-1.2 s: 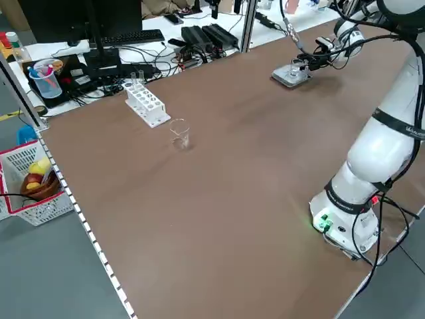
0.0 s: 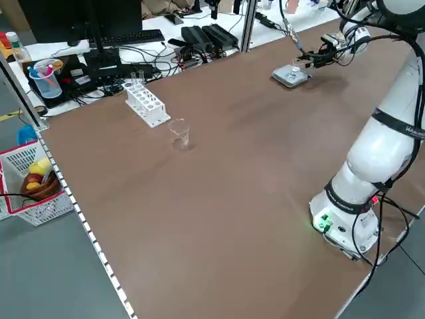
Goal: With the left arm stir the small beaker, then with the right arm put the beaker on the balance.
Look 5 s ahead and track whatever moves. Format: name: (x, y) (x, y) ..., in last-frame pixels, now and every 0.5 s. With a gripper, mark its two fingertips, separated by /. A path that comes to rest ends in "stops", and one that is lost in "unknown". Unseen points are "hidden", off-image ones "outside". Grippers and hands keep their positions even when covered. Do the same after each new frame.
black robot gripper: (296, 58)/(306, 66) (302, 53)/(311, 60) (308, 43)/(317, 49) (313, 33)/(321, 39) (316, 24)/(323, 31) (319, 15)/(325, 22) outside outside outside outside outside

